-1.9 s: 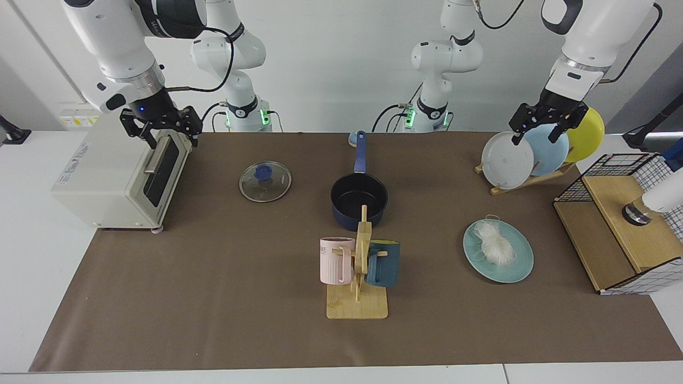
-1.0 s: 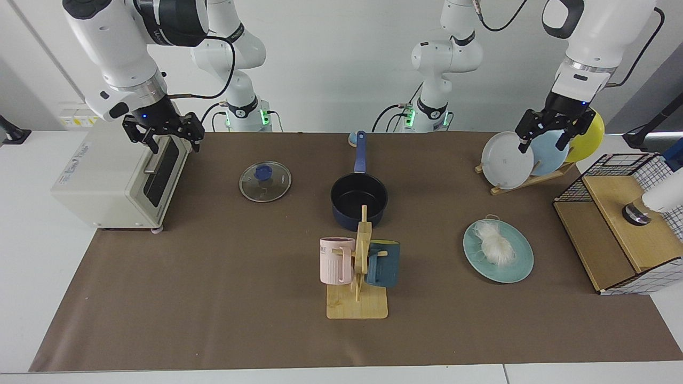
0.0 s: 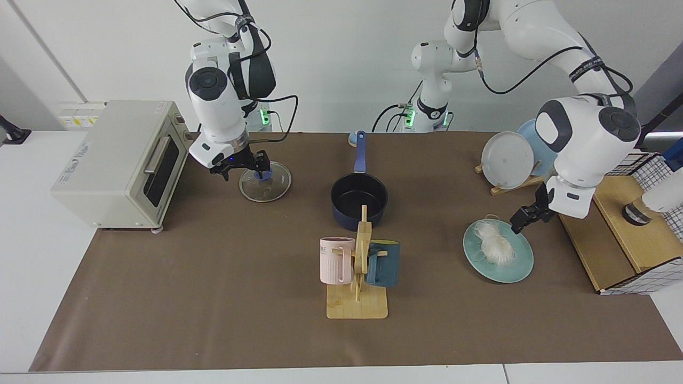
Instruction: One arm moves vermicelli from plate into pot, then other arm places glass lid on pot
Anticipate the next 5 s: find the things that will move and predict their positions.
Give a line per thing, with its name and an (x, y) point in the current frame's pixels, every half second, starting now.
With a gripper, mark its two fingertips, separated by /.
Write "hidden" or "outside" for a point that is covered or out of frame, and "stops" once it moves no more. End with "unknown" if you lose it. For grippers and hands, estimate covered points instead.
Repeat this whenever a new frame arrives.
white vermicelli bundle: (494, 242) (494, 242) (494, 242) (494, 242) (493, 243) (488, 209) (421, 186) (386, 191) (367, 197) (359, 201) (354, 204)
glass lid with blue knob: (265, 181) (265, 181) (265, 181) (265, 181) (265, 181) (265, 181) (265, 181) (266, 181) (260, 177) (251, 173) (253, 175)
robot's left gripper: (512, 239)/(538, 227) (498, 260)/(522, 247) (486, 256)/(511, 247) (484, 255)/(502, 249) (490, 253)/(502, 249) (483, 216)/(495, 213) (413, 190)/(425, 187) (370, 188)/(382, 187) (358, 199)/(369, 198) (353, 203)/(363, 202) (361, 200)/(388, 196)
robot's right gripper: (237, 182)/(268, 180) (253, 180)/(282, 177) (252, 181)/(280, 179) (253, 179)/(280, 177) (253, 179)/(280, 177) (254, 179)/(279, 177) (259, 180)/(275, 179) (262, 180)/(274, 179) (258, 177)/(272, 176) (242, 173)/(256, 172) (244, 174)/(259, 173)

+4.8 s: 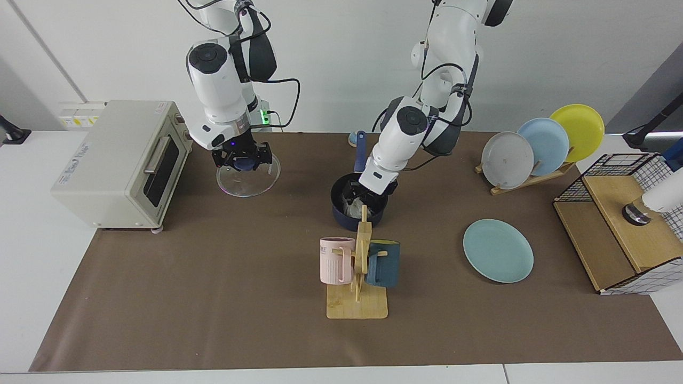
glass lid with blue knob: (249, 174) (263, 177) (312, 173) (338, 174) (351, 179) (358, 187) (359, 193) stops
robot's left gripper: (350, 203)/(373, 201) (413, 185)/(442, 178) (476, 158)/(507, 152) (498, 154)/(529, 151) stops
robot's right gripper: (242, 174)/(257, 173) (262, 177)/(277, 177) (308, 171)/(322, 172) (340, 178)/(353, 179) (356, 183)/(369, 186) (353, 190)/(366, 194) stops

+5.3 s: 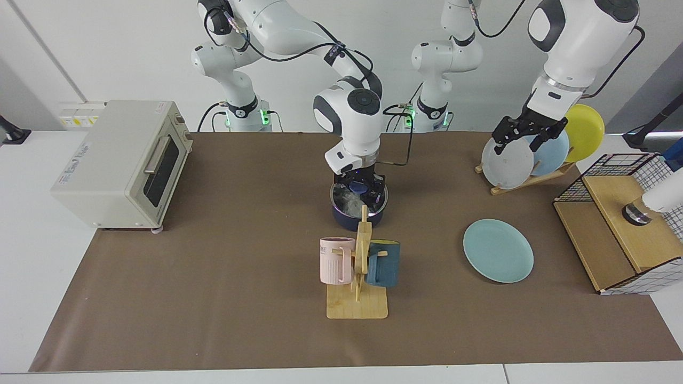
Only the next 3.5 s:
robot's right gripper: (352, 194)/(365, 197) (344, 190)/(370, 197) (341, 182)/(370, 189) (326, 170)/(357, 176) (270, 173)/(305, 173) (197, 167)/(236, 165) (158, 153)/(198, 152) (140, 144)/(180, 144)

